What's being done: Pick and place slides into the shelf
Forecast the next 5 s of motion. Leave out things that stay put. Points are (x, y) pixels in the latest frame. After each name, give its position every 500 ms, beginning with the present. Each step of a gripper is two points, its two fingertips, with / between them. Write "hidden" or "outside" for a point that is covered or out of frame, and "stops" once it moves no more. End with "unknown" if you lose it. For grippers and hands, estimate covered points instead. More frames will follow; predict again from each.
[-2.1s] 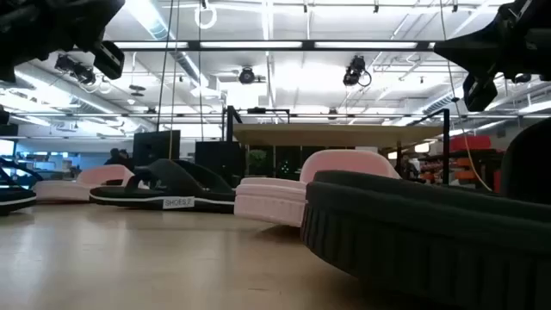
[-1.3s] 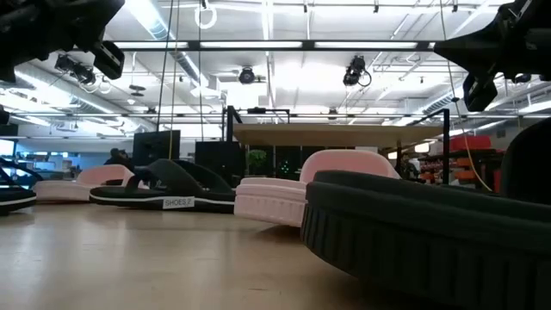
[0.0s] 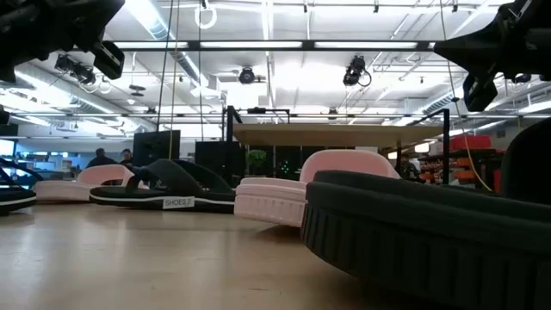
pink slide sandal: (88, 185) (88, 185) (88, 185) (88, 185) (88, 185) (88, 185) (88, 185) (88, 185) (88, 185) (95, 185) (105, 174)
robot's left gripper: outside outside outside outside outside outside (162, 22)/(156, 12) (132, 120)/(129, 123) (118, 155)/(115, 164) (126, 166)/(125, 175) (118, 174)/(118, 179)
robot's right gripper: (435, 46)/(434, 48) (435, 46)/(434, 48) (435, 46)/(434, 48) (435, 46)/(434, 48) (435, 46)/(434, 48) (437, 29)/(436, 31) (439, 6)/(432, 15) (403, 21)/(398, 27) (387, 58)/(389, 59) (386, 64)/(387, 66) (386, 64)/(387, 66)

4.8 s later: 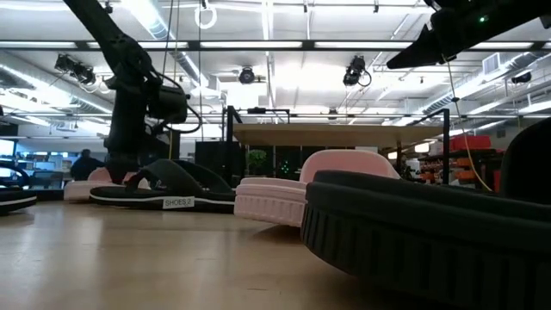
pink slide sandal: (106, 186) (103, 156) (195, 48) (243, 87) (260, 109) (258, 113) (255, 114) stops
robot's left gripper: (119, 178)/(118, 187) (108, 151)/(108, 151) (199, 46)/(199, 46) (256, 67)/(256, 68) (258, 108)/(259, 108) (255, 106)/(255, 107) (250, 106)/(250, 107) (248, 103)/(251, 110) (250, 102)/(253, 111) (244, 104)/(247, 113) (231, 98)/(231, 106)
robot's right gripper: (386, 64)/(387, 66) (385, 63)/(387, 65) (385, 62)/(386, 64) (385, 62)/(386, 64) (385, 62)/(386, 64) (385, 62)/(386, 64) (385, 62)/(386, 64) (385, 62)/(386, 64) (385, 62)/(386, 64) (385, 62)/(386, 64) (385, 50)/(381, 56)

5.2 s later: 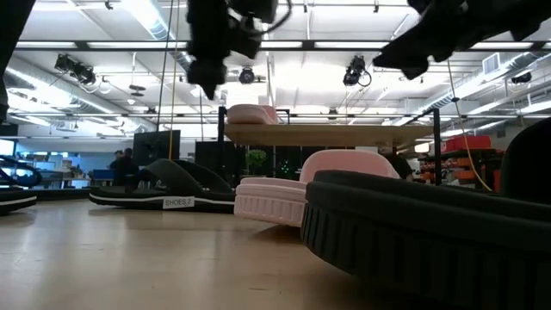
pink slide sandal: (322, 191) (322, 191) (322, 191) (322, 191) (330, 190) (349, 176) (372, 160) (353, 140) (323, 119) (302, 109) (298, 112)
robot's left gripper: (210, 91)/(209, 99) (199, 75)/(202, 83) (221, 63)/(227, 68) (224, 56)/(228, 60) (223, 56)/(228, 60) (223, 57)/(227, 60) (214, 46)/(218, 49) (187, 5)/(191, 5) outside stops
robot's right gripper: (380, 50)/(371, 60) (348, 25)/(336, 38) (355, 78)/(348, 93) (324, 113)/(325, 117) (339, 152)/(340, 146) (348, 167)/(349, 158) (350, 168)/(350, 167) (307, 13)/(307, 14) (307, 60)/(307, 60) (301, 102)/(302, 102) (297, 105)/(299, 104)

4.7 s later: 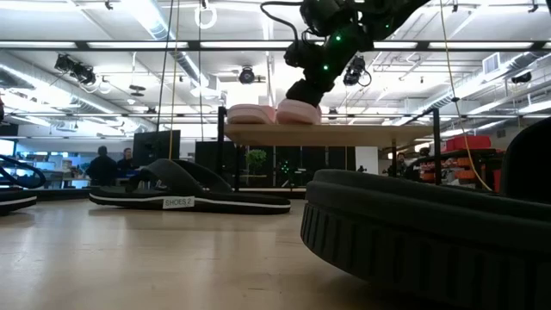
black flip-flop with white stripe: (7, 193) (7, 193) (7, 193) (7, 193) (7, 193) (7, 193) (7, 193) (4, 192) (19, 154) (48, 91) (77, 28)
robot's left gripper: outside outside outside (159, 12)/(161, 9) (76, 66)/(72, 64) (0, 146)/outside outside outside outside outside outside
robot's right gripper: (298, 103)/(298, 103) (296, 107)/(300, 103) (290, 107)/(295, 102) (294, 71)/(298, 67) (316, 19)/(314, 26) (310, 66)/(307, 69) (302, 77)/(302, 79) (302, 77)/(302, 79) (302, 77)/(302, 79) (302, 77)/(302, 79) (334, 101)/(334, 103)

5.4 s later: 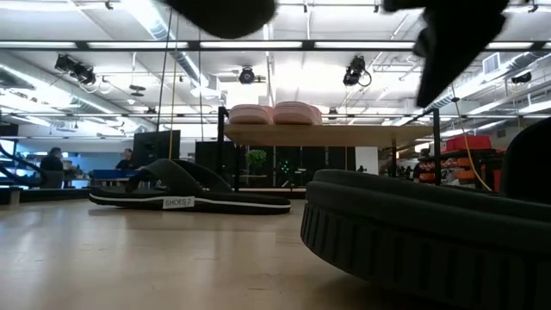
black flip-flop with white stripe: (215, 3) (288, 15) (327, 72) (337, 99) (342, 104) (353, 112) (359, 117) stops
robot's left gripper: outside outside (341, 47)/(341, 47) (342, 80)/(344, 80) (330, 85)/(342, 85) (324, 89)/(337, 90) (327, 64)/(339, 65) (260, 29)/(263, 25) (201, 36)/(200, 27) (92, 118)/(88, 125) (44, 137)/(38, 148)
robot's right gripper: (426, 103)/(422, 107) (492, 65)/(489, 70) (482, 64)/(482, 69) (482, 64)/(482, 69) (481, 62)/(481, 68) (480, 61)/(481, 67) (480, 59)/(480, 66) (454, 56)/(447, 65) (331, 90)/(328, 92) (269, 124)/(267, 125) (212, 157)/(215, 154)

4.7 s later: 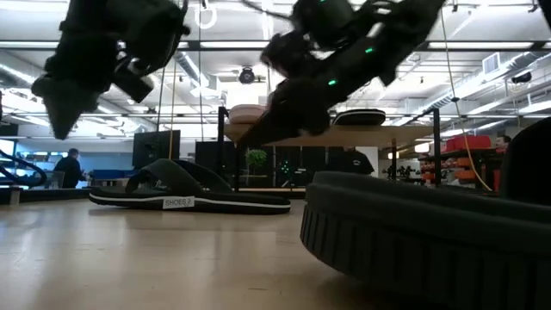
black flip-flop with white stripe and label: (188, 191) (188, 191) (186, 192) (184, 194) (179, 194) (178, 191) (196, 178) (200, 183) (205, 189) (209, 194) (209, 194)
robot's left gripper: (65, 129)/(60, 139) (43, 143)/(37, 153) (58, 143)/(55, 148) (64, 128)/(63, 130) stops
robot's right gripper: (239, 141)/(239, 140) (207, 165)/(209, 162) (211, 169)/(214, 167) (208, 192)/(210, 188) (206, 187)/(207, 187) (206, 167)/(206, 167) (216, 140)/(216, 140) (229, 151)/(229, 151) (222, 148)/(228, 145) (221, 159)/(228, 157) (216, 181)/(222, 177)

